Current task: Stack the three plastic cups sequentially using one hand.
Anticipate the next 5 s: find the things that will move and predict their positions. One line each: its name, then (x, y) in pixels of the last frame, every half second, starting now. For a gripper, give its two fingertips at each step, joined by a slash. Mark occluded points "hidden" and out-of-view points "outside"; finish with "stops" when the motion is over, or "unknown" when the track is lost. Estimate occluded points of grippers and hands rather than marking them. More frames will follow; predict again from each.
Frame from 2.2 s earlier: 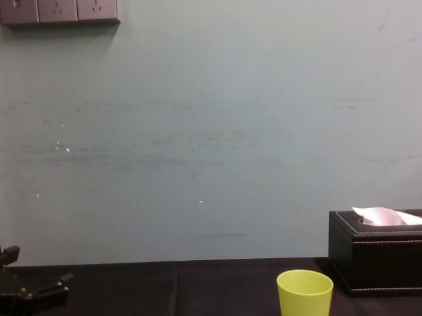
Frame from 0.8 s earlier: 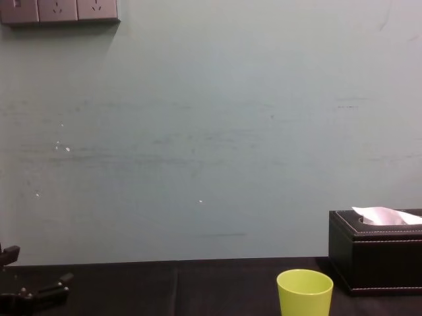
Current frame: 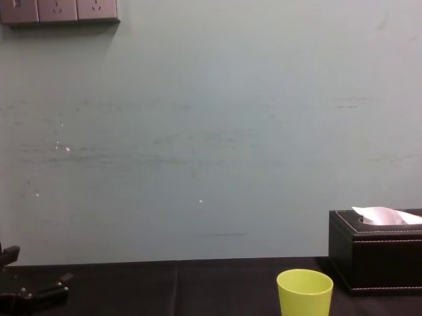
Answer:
purple plastic cup: hidden hidden (386, 265) (357, 245) (332, 240) (315, 241) (305, 247) (303, 254) (304, 263) (305, 298) (305, 298)
right gripper: outside outside (361, 255)/(395, 238) (332, 235)/(365, 221) (307, 232)/(339, 218) (291, 234)/(321, 220) (281, 241)/(311, 226) (279, 247)/(309, 232) (279, 249)/(310, 232) (277, 251)/(314, 226) (286, 256)/(321, 229)

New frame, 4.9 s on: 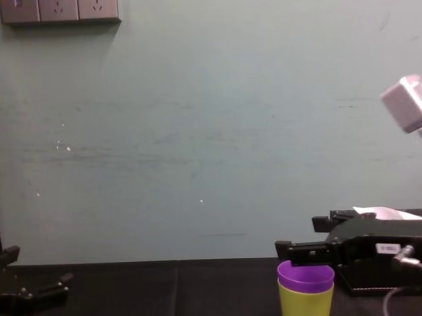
right gripper: (279, 250)/(316, 224) (315, 284)/(344, 248) (371, 296)/(398, 260) outside outside outside outside outside outside outside outside

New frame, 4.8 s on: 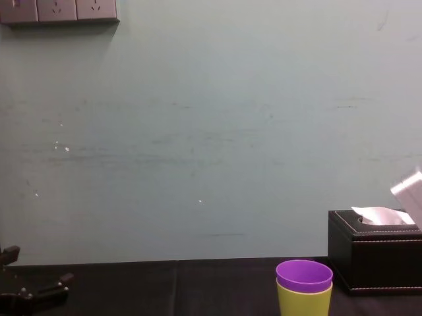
blue plastic cup: hidden hidden (325, 251) (332, 221) (320, 228) (314, 236) (307, 244) (306, 249) (306, 260) (306, 279) (306, 290)
right gripper: outside outside (307, 247)/(330, 227) (314, 215)/(336, 199) (301, 222)/(324, 207) (295, 230)/(318, 215) (289, 239)/(312, 224) (288, 246)/(311, 229) (290, 248)/(315, 230) (295, 244)/(324, 223) (319, 249)/(351, 225)

